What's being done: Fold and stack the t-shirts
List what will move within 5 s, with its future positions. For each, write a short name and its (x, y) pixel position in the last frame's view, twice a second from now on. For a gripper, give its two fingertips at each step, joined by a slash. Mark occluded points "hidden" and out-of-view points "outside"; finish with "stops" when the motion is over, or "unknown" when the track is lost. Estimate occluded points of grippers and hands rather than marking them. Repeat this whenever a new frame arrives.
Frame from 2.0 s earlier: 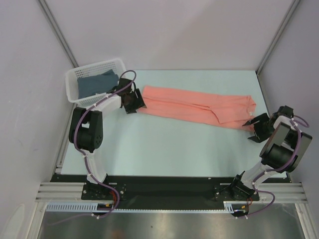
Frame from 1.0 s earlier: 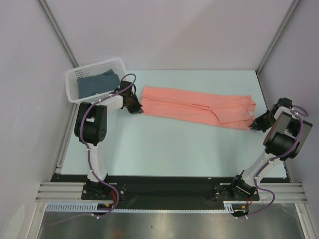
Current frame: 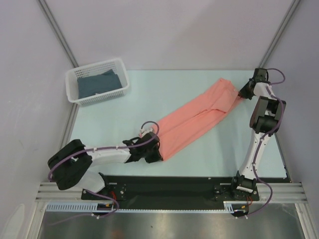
robot's left gripper: (162, 160)/(162, 160) (191, 171)/(192, 171) (166, 140)/(177, 140) (151, 139)/(160, 139) (158, 142)/(167, 142) (163, 148)/(164, 148) (162, 158)/(162, 158) (157, 153)/(164, 153) (162, 151)/(168, 151) (171, 149)/(175, 149) (170, 151)/(175, 151)
robot's right gripper: (240, 97)/(240, 97) (226, 81)/(227, 82) (231, 79)/(236, 85) (230, 81)/(235, 86) (228, 83)/(231, 86) (225, 81)/(227, 83) (216, 75)/(218, 77) (234, 72)/(242, 83) (200, 128)/(211, 135) (202, 156)/(209, 161) (203, 161)/(211, 167)

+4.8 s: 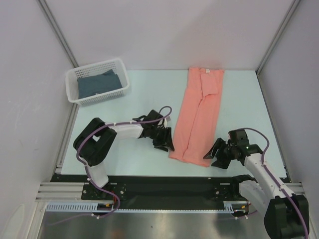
salmon pink t-shirt: (199, 118) (199, 118) (199, 118) (197, 120) (197, 119) (198, 108) (198, 104) stops
robot's left gripper: (168, 151)/(174, 150) (171, 152)/(176, 151) (173, 153)/(173, 153) (170, 157)/(170, 157) (172, 159)/(172, 159) (184, 113)/(184, 113) (183, 105)/(183, 105) (184, 102)/(184, 101) (162, 94)/(170, 91) (179, 117)/(184, 117) (179, 124)/(184, 124)
robot's right gripper: (204, 158)/(211, 165) (203, 161)/(210, 168) (205, 163)/(207, 165) (207, 167)/(207, 167) (207, 168)/(207, 168) (217, 126)/(217, 126) (215, 110)/(215, 110) (215, 107)/(215, 107) (224, 94)/(230, 98) (202, 116)/(205, 118) (210, 127)/(212, 130)

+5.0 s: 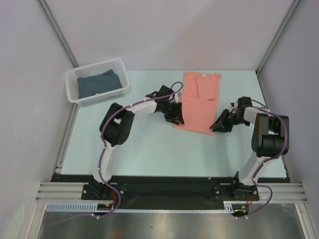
robot's left gripper: (179, 124)/(183, 124) (176, 114)/(182, 115) (177, 125)/(183, 124) (174, 128)/(181, 126) (169, 132)/(175, 125) (174, 128)/(175, 123) (174, 126)/(176, 121) (172, 129)/(175, 123) (171, 130)/(175, 125) (174, 128)/(175, 125) (174, 128)/(174, 128)
robot's right gripper: (210, 128)/(212, 130) (211, 124)/(214, 127) (194, 126)/(195, 127) (211, 132)/(215, 136) (210, 136)/(213, 145) (212, 134)/(213, 141) (210, 130)/(210, 136) stops

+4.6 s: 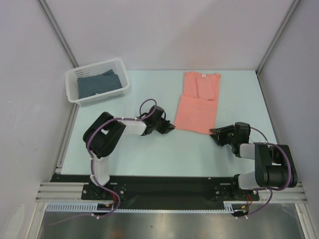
salmon pink t-shirt: (198, 103) (197, 104) (197, 104) (191, 116) (188, 123) (188, 123) (188, 117) (188, 115) (188, 114) stops
robot's left gripper: (174, 128)/(174, 127) (174, 127)/(174, 127) (174, 127)/(174, 127) (167, 141)/(167, 141) (164, 160)/(164, 160) (168, 138)/(168, 138) (169, 106)/(169, 106) (170, 98)/(170, 98) (169, 100)/(169, 100) (168, 97)/(168, 97) (164, 89)/(167, 87)
robot's right gripper: (211, 130)/(211, 134) (211, 130)/(211, 134) (211, 132)/(211, 132) (209, 141)/(209, 141) (208, 161)/(208, 161) (208, 139)/(208, 139) (205, 106)/(205, 106) (203, 99)/(203, 99) (204, 100)/(204, 100) (204, 95)/(204, 95) (208, 84)/(211, 88)

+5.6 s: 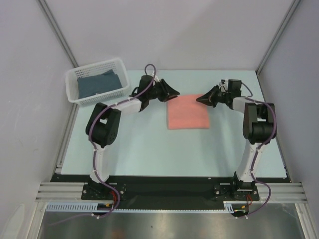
salmon pink t-shirt: (188, 112) (188, 112) (188, 112) (188, 112) (188, 112) (188, 112) (188, 112) (188, 112) (190, 112) (206, 117) (243, 131)
robot's left gripper: (177, 95)/(179, 93) (179, 97)/(181, 95) (169, 89)/(172, 87) (184, 119)/(188, 118) (177, 126)/(180, 125) (169, 133)/(172, 132) (152, 139)/(156, 139) (148, 140)/(153, 139) (149, 139)/(154, 139) (147, 137)/(152, 137) (146, 143)/(151, 143)
robot's right gripper: (197, 100)/(197, 100) (191, 95)/(191, 95) (206, 89)/(207, 90) (197, 114)/(198, 114) (201, 122)/(201, 123) (213, 117)/(216, 122) (206, 98)/(214, 103) (200, 102)/(204, 104) (205, 105)/(205, 105) (228, 122)/(228, 122) (266, 142)/(266, 142)

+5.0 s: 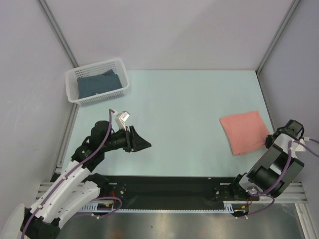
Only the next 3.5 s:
salmon pink t-shirt: (246, 132) (254, 140) (256, 144) (259, 147) (262, 151) stops
robot's left gripper: (146, 144)/(151, 144) (149, 151)/(154, 152) (151, 150)/(155, 151) (151, 150)/(155, 151) (150, 151)/(154, 152) (149, 150)/(154, 152) (142, 151)/(148, 153) (136, 154)/(142, 150)
robot's right gripper: (267, 144)/(267, 144) (270, 158)/(270, 158) (276, 161)/(276, 161) (277, 163)/(277, 163) (281, 164)/(281, 165) (276, 145)/(282, 152) (204, 120)/(218, 129) (194, 150)/(201, 158)

